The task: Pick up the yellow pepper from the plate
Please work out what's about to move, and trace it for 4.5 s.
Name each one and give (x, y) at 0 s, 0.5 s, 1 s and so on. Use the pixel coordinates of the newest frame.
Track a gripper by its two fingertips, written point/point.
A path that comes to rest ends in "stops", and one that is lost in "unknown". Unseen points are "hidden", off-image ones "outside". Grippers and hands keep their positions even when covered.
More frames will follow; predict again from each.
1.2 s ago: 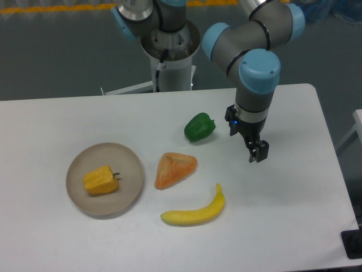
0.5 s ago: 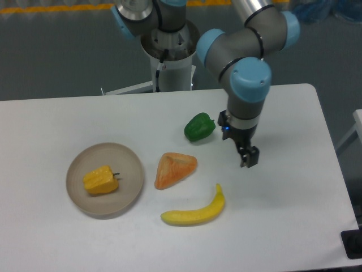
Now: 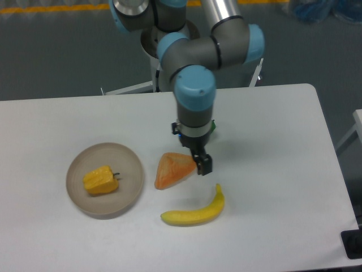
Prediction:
yellow bell pepper: (101, 181) (101, 181) (101, 181) (101, 181) (115, 178) (146, 172) (178, 166) (203, 160) (219, 155) (236, 151)
gripper: (201, 172)/(186, 146) (159, 174)/(147, 147) (128, 182)/(118, 156) (110, 188)/(99, 163) (105, 188)/(101, 177) (105, 182)/(104, 181) (161, 168)/(161, 167) (224, 155)/(223, 154) (237, 149)/(236, 149) (240, 151)/(240, 150)

